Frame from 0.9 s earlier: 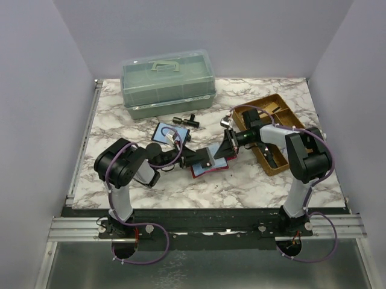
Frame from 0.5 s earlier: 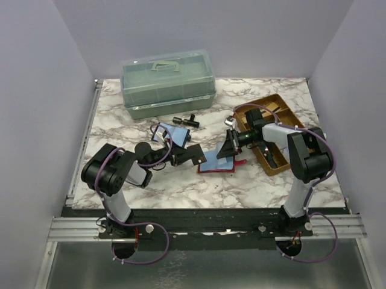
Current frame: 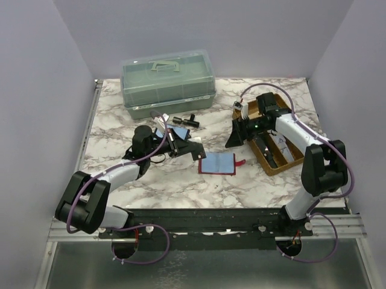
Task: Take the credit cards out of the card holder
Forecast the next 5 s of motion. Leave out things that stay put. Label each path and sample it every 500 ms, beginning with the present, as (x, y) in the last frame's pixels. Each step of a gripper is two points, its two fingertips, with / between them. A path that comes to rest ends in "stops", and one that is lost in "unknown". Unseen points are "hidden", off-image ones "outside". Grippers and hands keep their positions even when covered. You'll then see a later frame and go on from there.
black credit card: (197, 151) (211, 147) (218, 141) (229, 131) (265, 131) (266, 140) (262, 144) stops
left gripper: (197, 149)/(196, 146) (209, 147)/(208, 145) (209, 141)/(202, 137) (197, 135)/(170, 122) (187, 136)/(158, 121) (183, 136)/(156, 119) (178, 135)/(150, 118) (170, 112)/(141, 96) (152, 89)/(122, 71) stops
right gripper: (226, 148)/(227, 144) (223, 150)/(222, 144) (222, 147)/(223, 144) (230, 137)/(232, 135) (267, 137)/(267, 134) (271, 145)/(270, 141) (272, 141)/(273, 122) (280, 112)/(290, 87) (304, 86)/(329, 63) (302, 81)/(332, 60) (304, 79)/(335, 58)

